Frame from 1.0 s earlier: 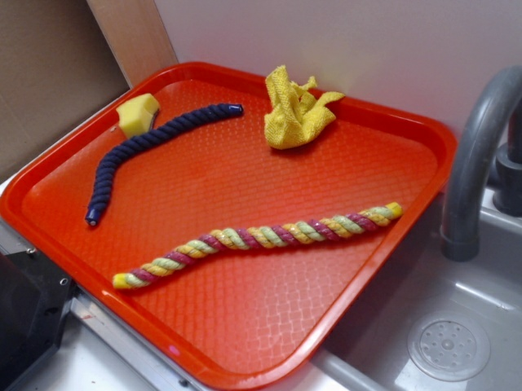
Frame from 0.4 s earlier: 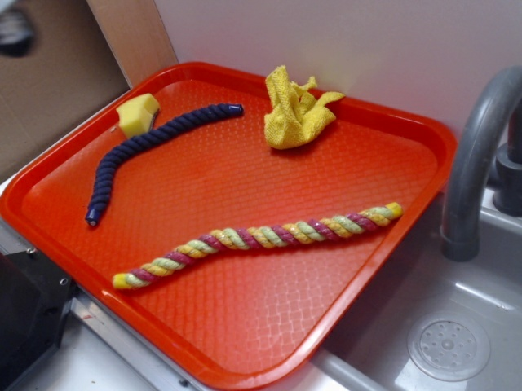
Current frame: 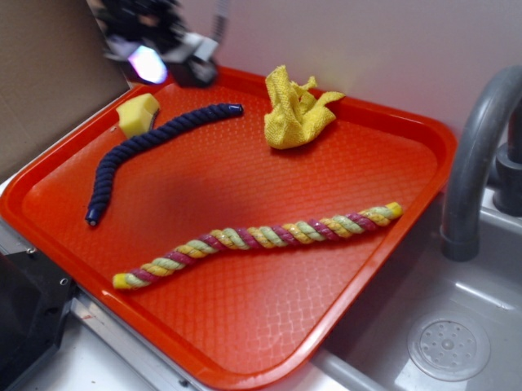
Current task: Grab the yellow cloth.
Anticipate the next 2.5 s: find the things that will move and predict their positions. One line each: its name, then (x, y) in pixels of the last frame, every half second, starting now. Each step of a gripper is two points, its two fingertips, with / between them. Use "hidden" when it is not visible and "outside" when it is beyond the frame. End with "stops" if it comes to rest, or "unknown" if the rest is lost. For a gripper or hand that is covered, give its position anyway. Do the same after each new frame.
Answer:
yellow cloth: (297, 112) (298, 112) (303, 116) (306, 111) (276, 88) (247, 65)
robot's right gripper: (151, 77)/(195, 79) (254, 93)/(291, 104) (290, 112)/(322, 124) (308, 120)/(332, 135) (314, 128)/(326, 135) (270, 88)/(280, 92)

